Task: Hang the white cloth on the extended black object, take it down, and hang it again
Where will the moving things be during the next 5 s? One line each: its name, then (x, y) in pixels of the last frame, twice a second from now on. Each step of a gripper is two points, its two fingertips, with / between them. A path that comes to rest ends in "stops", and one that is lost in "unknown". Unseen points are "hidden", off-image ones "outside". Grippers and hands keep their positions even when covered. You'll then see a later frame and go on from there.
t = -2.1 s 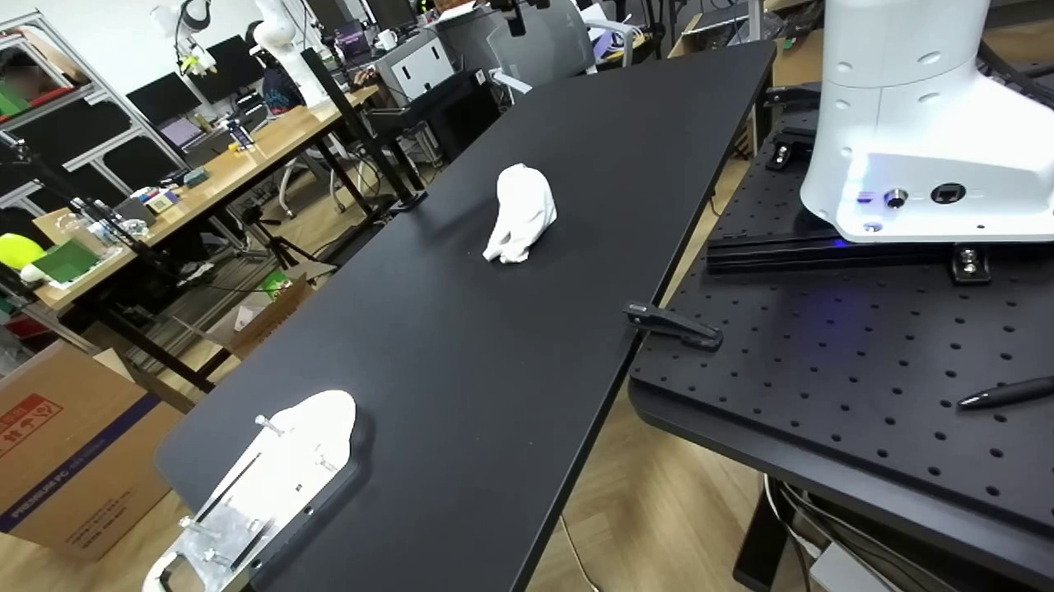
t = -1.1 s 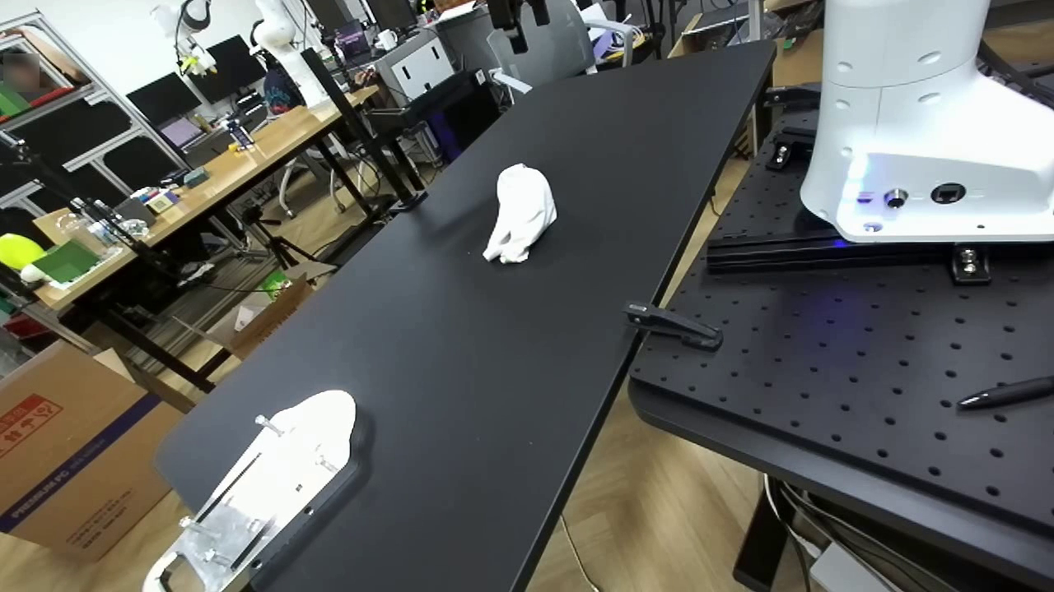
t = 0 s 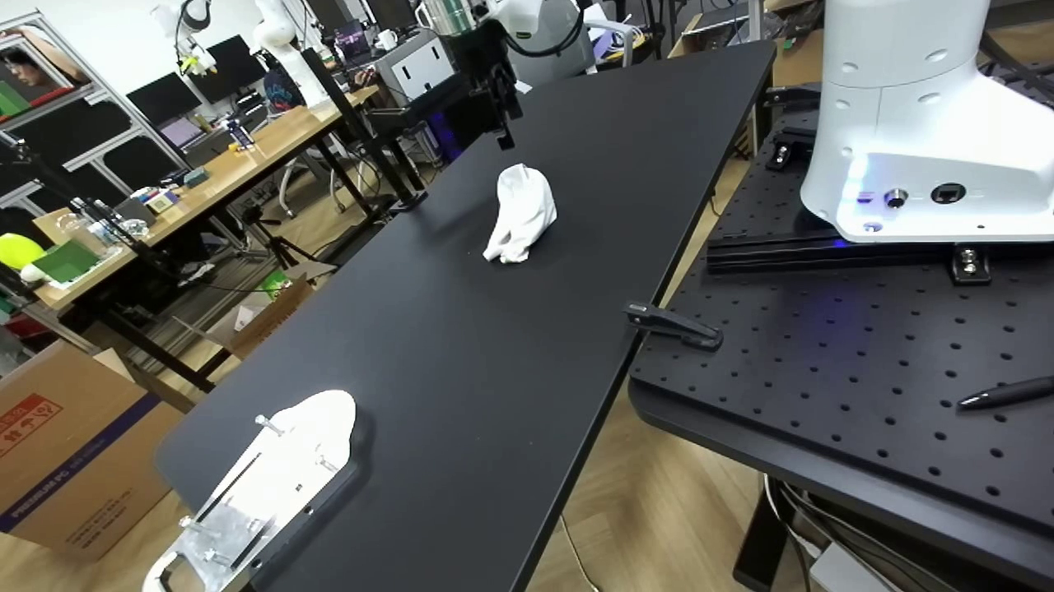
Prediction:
white cloth: (522, 214) (522, 214) (522, 214) (524, 219) (525, 222) (528, 221) (513, 205) (473, 172) (434, 139) (411, 118) (395, 103)
black robot gripper: (507, 148)/(517, 117) (499, 149)/(519, 113) (492, 159)/(524, 123) (499, 200)/(530, 165) (509, 214)/(534, 191) (524, 190)/(534, 181) (507, 167)/(513, 162) (453, 127)/(459, 122) (398, 88)/(405, 83) (370, 68)/(376, 63) (351, 54)/(357, 50)

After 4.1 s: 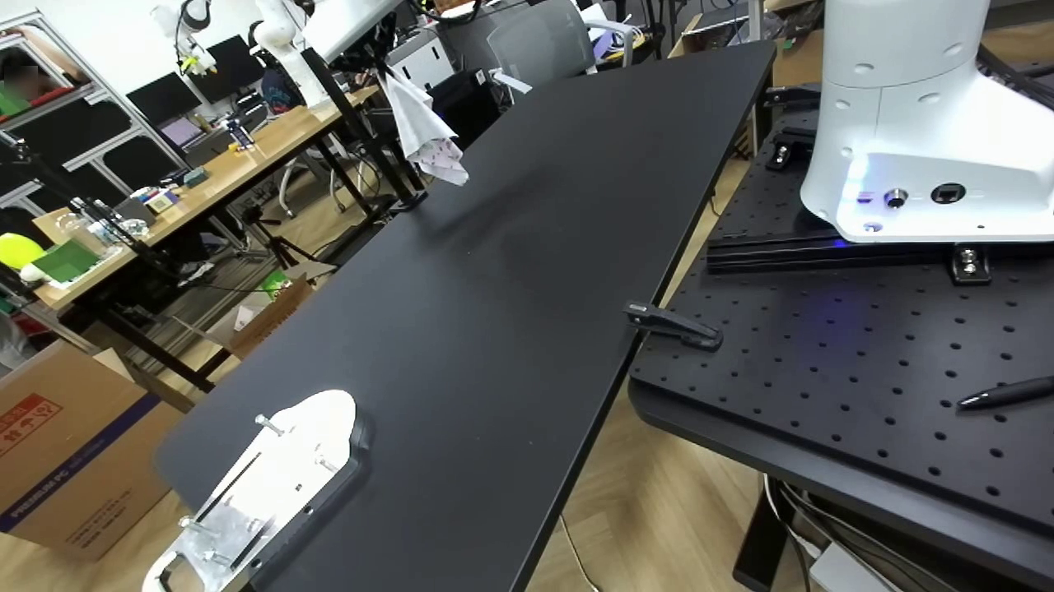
white cloth: (423, 130) (407, 114) (390, 99) (393, 106) (398, 119) (397, 124) stops
black robot gripper: (384, 77)/(390, 72) (365, 64)/(371, 59) (346, 51)/(352, 46) (345, 70)/(352, 66) (348, 101)/(356, 94) (331, 111)/(353, 93) (306, 110)/(345, 82) (294, 96)/(339, 68) (304, 107)/(351, 83) (312, 113)/(360, 88) (343, 103)/(391, 82)

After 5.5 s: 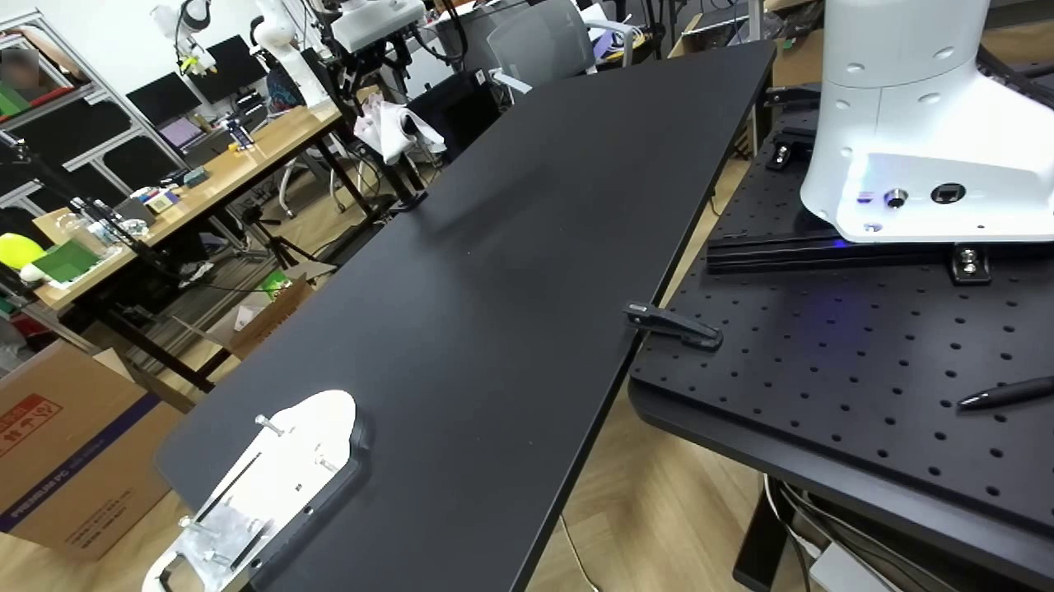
black robot gripper: (361, 113)/(405, 94) (370, 115)/(399, 100) (379, 117)/(394, 107) (382, 109)/(403, 99) (352, 93)/(373, 83) (365, 94)/(388, 83) (381, 98)/(405, 86) (382, 103)/(411, 89) (383, 108)/(416, 92) (378, 111)/(407, 99) (370, 113)/(387, 108)

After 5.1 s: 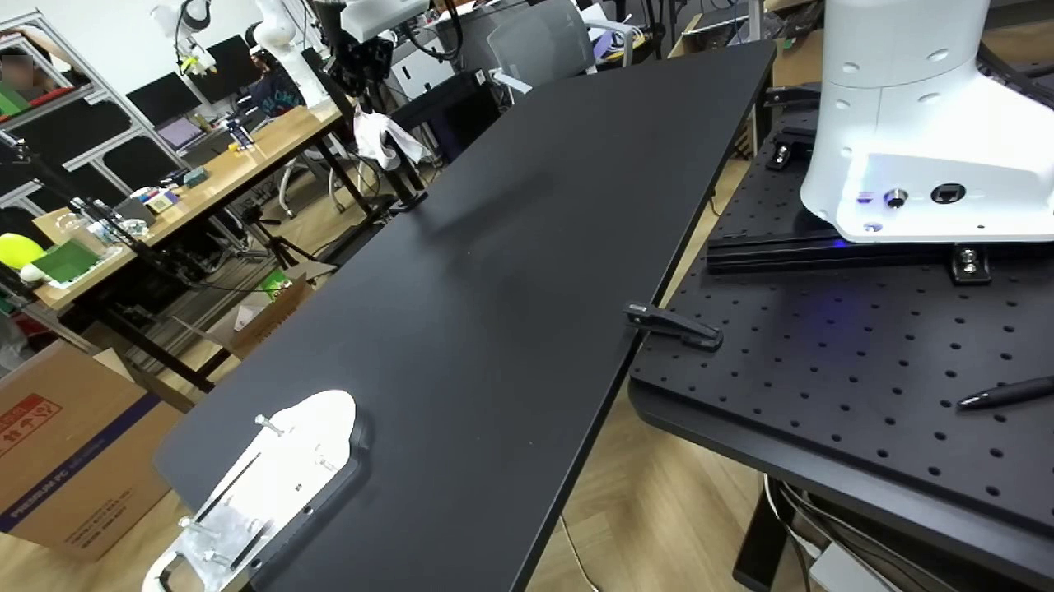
white cloth: (387, 138) (385, 137) (385, 138) (385, 137) (384, 137) (371, 145) (370, 159) (431, 176) (491, 193) (532, 204) (532, 204)
black robot gripper: (367, 113)/(382, 110) (356, 115)/(389, 104) (365, 121)/(389, 110) (371, 121)/(384, 114) (366, 120)/(373, 117) (350, 124)/(356, 120) (345, 128)/(353, 123) (390, 131)/(405, 123) (436, 134)/(456, 122) (464, 135)/(491, 119) (456, 132)/(493, 112)

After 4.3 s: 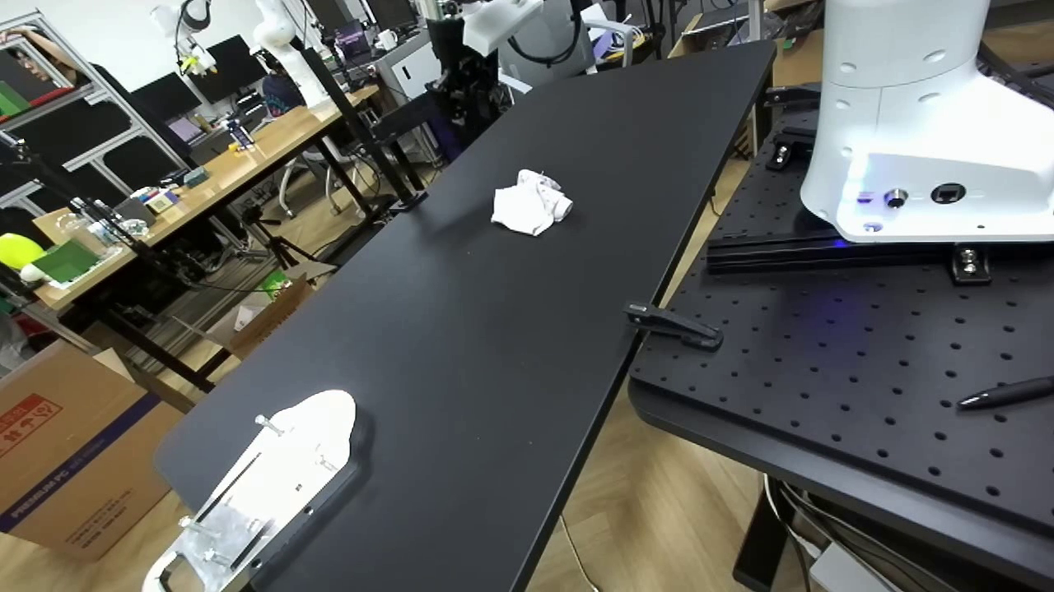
white cloth: (532, 204) (532, 204) (532, 204) (532, 204) (532, 204) (532, 204) (532, 204) (529, 202) (490, 174) (450, 145) (421, 123)
black robot gripper: (466, 137)/(491, 122) (459, 133)/(493, 114) (451, 130)/(495, 107) (468, 146)/(512, 119) (502, 168)/(542, 140) (517, 185)/(555, 158) (526, 195)/(555, 173) (530, 198)/(550, 182) (485, 165)/(500, 154) (440, 132)/(450, 126) (406, 107)/(413, 104)

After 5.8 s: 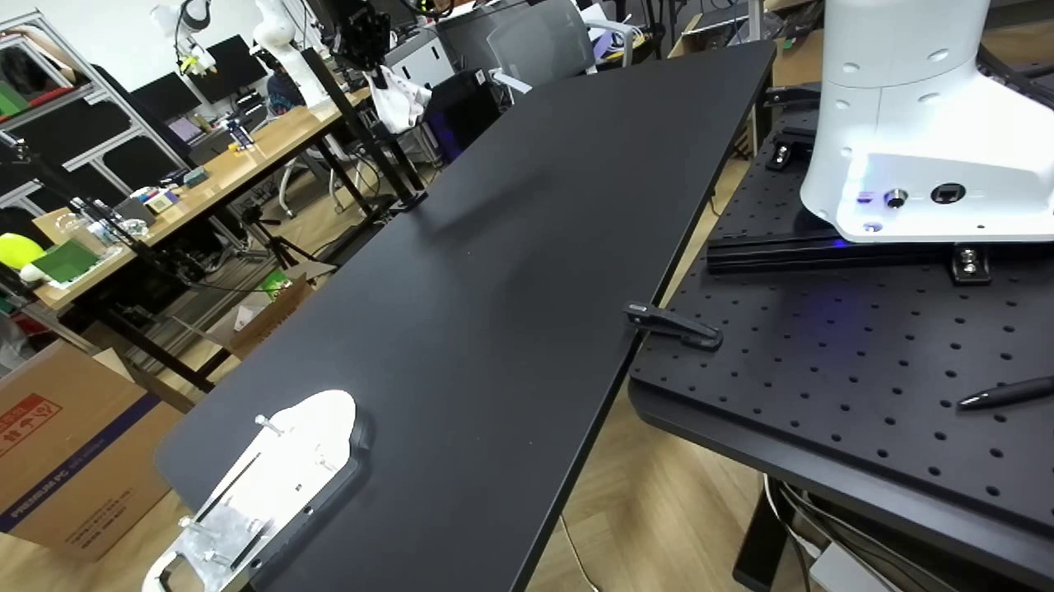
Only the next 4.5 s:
white cloth: (399, 100) (355, 85) (341, 94) (355, 111) (374, 130) (377, 119) (396, 104) (387, 101) (374, 100) (356, 96)
black robot gripper: (379, 87)/(385, 84) (336, 69)/(342, 65) (325, 77)/(332, 74) (340, 96)/(347, 93) (359, 117)/(366, 113) (362, 101)/(369, 100) (388, 86)/(395, 84) (377, 83)/(384, 81) (360, 81)/(367, 79) (343, 77)/(349, 75)

